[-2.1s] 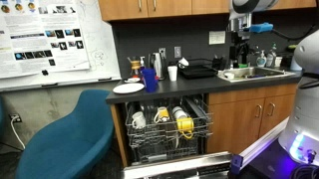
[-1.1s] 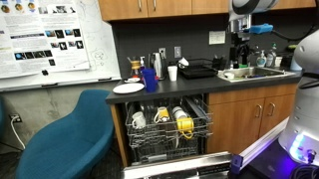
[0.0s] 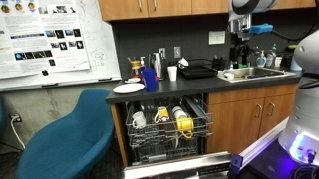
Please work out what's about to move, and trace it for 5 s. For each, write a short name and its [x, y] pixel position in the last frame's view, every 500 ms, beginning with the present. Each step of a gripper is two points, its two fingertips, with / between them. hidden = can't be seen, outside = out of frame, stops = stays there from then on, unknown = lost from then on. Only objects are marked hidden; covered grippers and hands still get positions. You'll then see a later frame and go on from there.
gripper: [244, 65]/[236, 69] [239, 65]/[232, 70] [224, 71]/[220, 79] [205, 77]/[202, 85] [192, 82]/[190, 90] [181, 94]/[183, 105] [165, 96]/[168, 109] [152, 83]/[153, 95] [144, 77]/[143, 88] [144, 78]/[143, 89] [141, 74]/[141, 86]

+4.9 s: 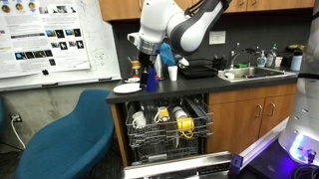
gripper: [142, 76]/[141, 88] [137, 63]/[137, 75] [138, 62]/[138, 74] [139, 62]/[139, 73] [140, 59]/[139, 70] [140, 61]/[139, 72] [140, 61]/[139, 72] [140, 61]/[139, 72] [140, 61]/[139, 72] [140, 61]/[139, 72] [139, 66]/[137, 77]

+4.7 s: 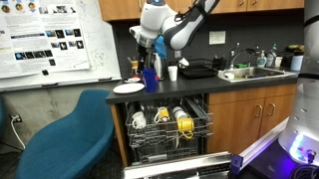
gripper: [140, 61]/[139, 72] [138, 69]/[137, 80] [137, 64]/[136, 76] [139, 63]/[139, 74] [140, 60]/[141, 68] [146, 67]/[148, 73] [146, 76]/[149, 81] [146, 74]/[149, 80] [146, 68]/[149, 74] [148, 67]/[151, 72] [148, 67]/[151, 72]

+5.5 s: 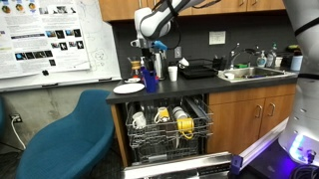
blue plastic cup: [150, 80] [150, 80] [150, 80] [149, 81] [147, 80] [145, 80] [145, 85] [145, 90] [146, 92] [148, 96] [151, 101]
gripper: [149, 70]/[152, 76] [150, 73]/[153, 78] [150, 76]/[152, 80] [150, 78]/[150, 79] [148, 77]/[148, 77] [146, 78]/[146, 78] [146, 79]/[146, 79] [147, 87]/[147, 88] [146, 89]/[146, 90] [150, 94]/[150, 94] [153, 99]/[153, 99]

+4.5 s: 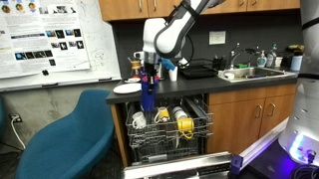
blue plastic cup: [148, 96] [151, 101] [154, 106] [155, 110] [153, 111] [154, 114] [154, 118] [153, 124] stops
gripper: [149, 93]/[150, 94] [153, 98]/[153, 99] [157, 104]/[157, 105] [155, 107]/[155, 108] [154, 109]/[154, 110] [155, 112]/[155, 113] [155, 116]/[155, 117] [154, 113]/[154, 118] [153, 109]/[153, 118] [150, 105]/[150, 114] [158, 107]/[158, 116]

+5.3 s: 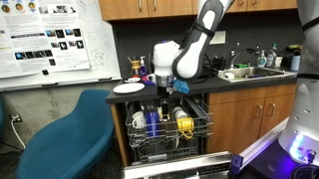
blue plastic cup: [153, 124] [153, 124] [153, 124] [153, 124] [153, 124] [153, 124] [153, 124] [152, 122] [152, 120] [152, 117] [152, 114]
wire dishwasher rack with mugs: [168, 123] [168, 123] [168, 123] [168, 123] [168, 123] [168, 123] [168, 123] [168, 121] [167, 119] [167, 116] [165, 113]
gripper: [165, 109]/[165, 119] [175, 115]/[175, 125] [181, 118]/[180, 128] [186, 121]/[184, 130] [183, 123]/[180, 132] [179, 123]/[177, 132] [180, 123]/[177, 131] [180, 124]/[177, 132] [177, 122]/[174, 130] [174, 118]/[170, 127] [169, 113]/[165, 122]

